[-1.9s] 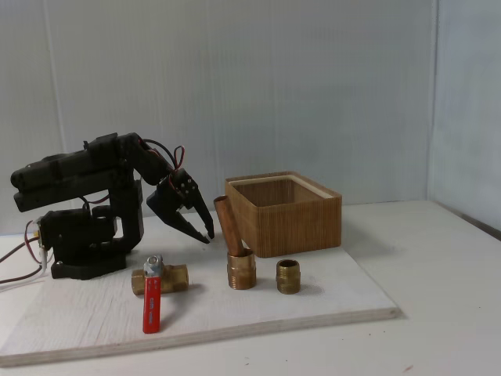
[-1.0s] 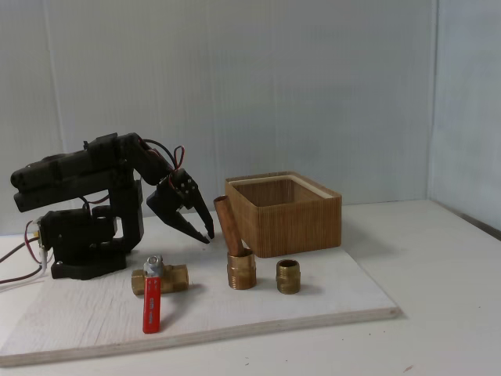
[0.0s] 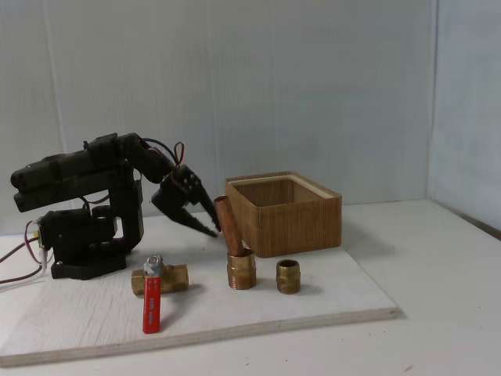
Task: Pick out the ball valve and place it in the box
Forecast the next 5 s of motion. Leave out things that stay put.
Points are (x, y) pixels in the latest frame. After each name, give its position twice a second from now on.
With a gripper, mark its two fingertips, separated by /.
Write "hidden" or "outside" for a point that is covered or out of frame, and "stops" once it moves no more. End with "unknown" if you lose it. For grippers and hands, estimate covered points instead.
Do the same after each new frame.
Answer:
gripper: (220, 237)/(220, 237) (238, 206)/(238, 206) (212, 153)/(212, 153) (199, 154)/(199, 154) (182, 167)/(182, 167) (139, 203)/(139, 203) (141, 228)/(141, 228) (148, 233)/(169, 226) (139, 247)/(152, 239) (129, 256)/(143, 248) (137, 260)/(153, 253)

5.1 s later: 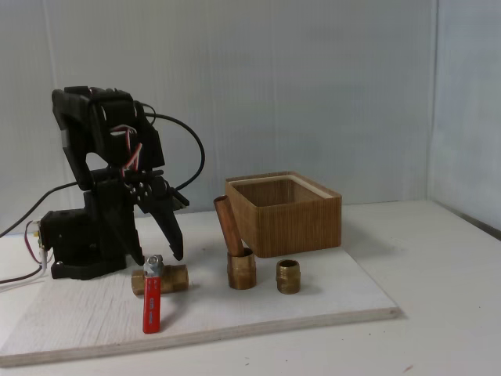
brass ball valve with red handle: (157, 287) (157, 287) (157, 287) (157, 287) (157, 287) (157, 287) (158, 278) (160, 270) (164, 261) (171, 243) (184, 219)
gripper: (142, 266)/(158, 259) (142, 269)/(157, 262) (141, 272)/(156, 265) (144, 276)/(157, 269) (145, 280)/(158, 273) (145, 279)/(151, 276) (146, 279)/(151, 276) (152, 266)/(157, 262) (158, 253)/(163, 250) (164, 243)/(168, 239) (178, 219)/(180, 216)

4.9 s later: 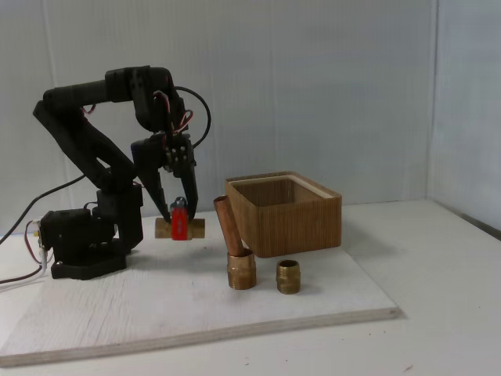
brass ball valve with red handle: (180, 224) (201, 201) (211, 189) (221, 171) (237, 158) (263, 155) (272, 153) (270, 164) (268, 180) (269, 197) (270, 207)
gripper: (175, 221)/(177, 218) (196, 199)/(198, 197) (208, 187)/(208, 185) (216, 170)/(216, 168) (231, 158)/(230, 156) (258, 155)/(257, 153) (274, 153)/(274, 151) (267, 159)/(267, 156) (264, 183)/(265, 180) (267, 205)/(267, 202) (266, 206)/(266, 203)

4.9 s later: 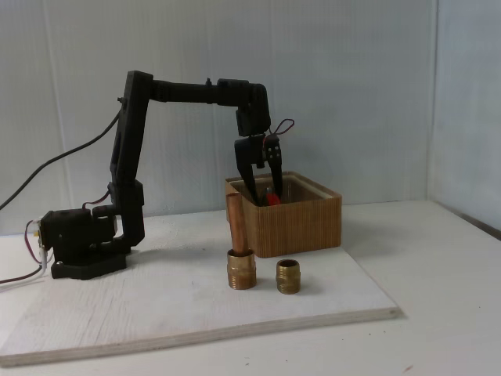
brass ball valve with red handle: (270, 207) (270, 207) (270, 207) (271, 211) (271, 215) stops
gripper: (266, 206)/(266, 203) (266, 206)/(266, 203) (266, 206)/(266, 203) (269, 202)/(270, 198) (267, 169)/(267, 165) (236, 135)/(236, 135) (215, 163)/(215, 163) (209, 197)/(209, 197) (213, 219)/(213, 219) (216, 212)/(216, 212) (209, 233)/(209, 233)

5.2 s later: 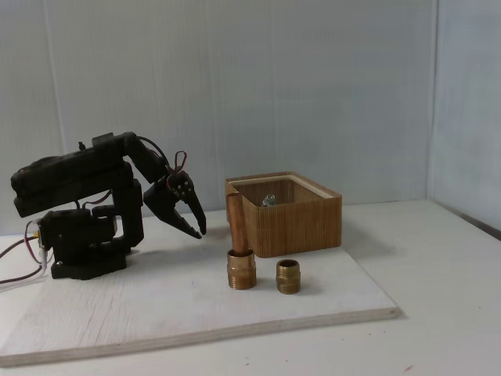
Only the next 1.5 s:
gripper: (207, 238)/(207, 238) (208, 244)/(208, 244) (204, 253)/(204, 253) (204, 253)/(204, 253)

